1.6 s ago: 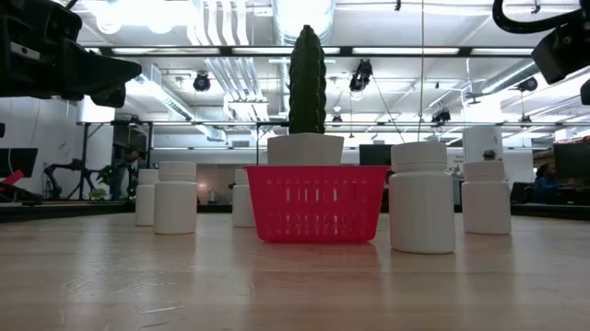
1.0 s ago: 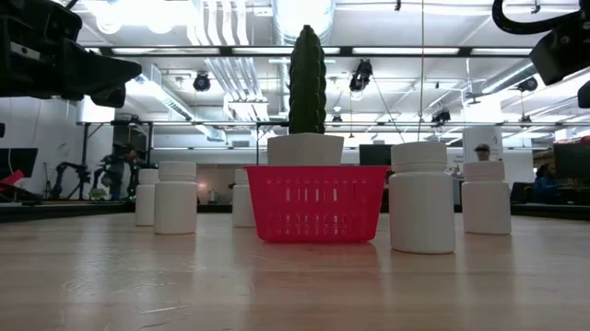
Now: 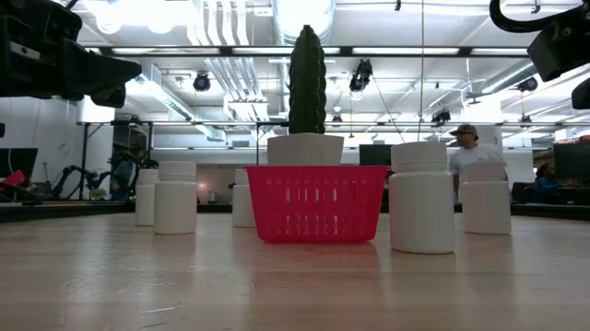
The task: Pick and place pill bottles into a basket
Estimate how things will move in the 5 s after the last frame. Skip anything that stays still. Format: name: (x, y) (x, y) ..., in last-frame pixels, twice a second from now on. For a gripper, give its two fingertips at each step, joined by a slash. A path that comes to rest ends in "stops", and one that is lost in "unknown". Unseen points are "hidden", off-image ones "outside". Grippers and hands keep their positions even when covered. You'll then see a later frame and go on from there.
white pill bottle: hidden hidden (450, 50) (402, 55) (351, 67) (331, 96) (324, 120) (329, 149) (337, 168) (339, 173) (340, 174)
robot's left gripper: (137, 76)/(137, 76) (137, 76)/(137, 76) (137, 77)/(137, 76) (137, 81)/(136, 81) (137, 81)/(136, 81) (137, 83)/(137, 83) (138, 94)/(138, 94) (139, 99)/(138, 99) stops
robot's right gripper: outside outside (483, 36)/(474, 58) (397, 57)/(396, 72) (353, 56)/(352, 71) (335, 86)/(332, 98) (332, 105)/(328, 115) (333, 138)/(329, 144) (345, 157)/(340, 162) stops

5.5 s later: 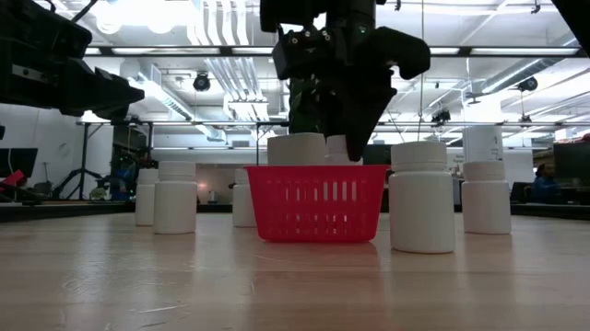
white pill bottle: (342, 172) (341, 178) (340, 185) (339, 191) (336, 197) stops
robot's right gripper: (353, 159)/(340, 162) (352, 168)/(338, 170) (353, 178)/(339, 179) (354, 178)/(337, 180) (353, 178)/(337, 180) (356, 178)/(340, 180) (360, 178)/(344, 181) (341, 141)/(328, 146) (357, 134)/(345, 141) (341, 69)/(327, 78) (361, 57)/(350, 62)

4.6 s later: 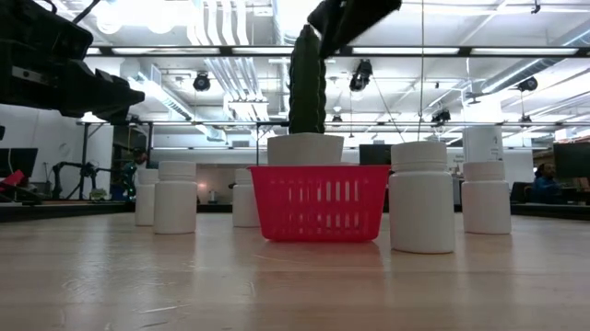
robot's right gripper: (337, 45)/(324, 55) (372, 70)/(362, 73) (386, 74)/(381, 75) (386, 76)/(381, 77) (377, 66)/(374, 66) (378, 70)/(376, 70) (378, 70)/(376, 71) (378, 71)/(376, 71) (372, 60)/(370, 60) (376, 25)/(374, 26) (388, 6)/(386, 6)

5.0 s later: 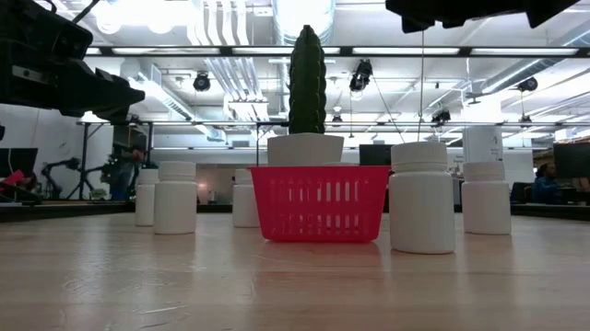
robot's right gripper: (388, 6)/(386, 6) (379, 20)/(378, 20) (375, 34)/(375, 34) (375, 32)/(374, 33) (375, 34)/(374, 39) (375, 36)/(375, 42) (375, 34)/(375, 44) (387, 37)/(381, 55) (414, 51)/(407, 68) (408, 31)/(401, 51) (405, 40)/(400, 59)

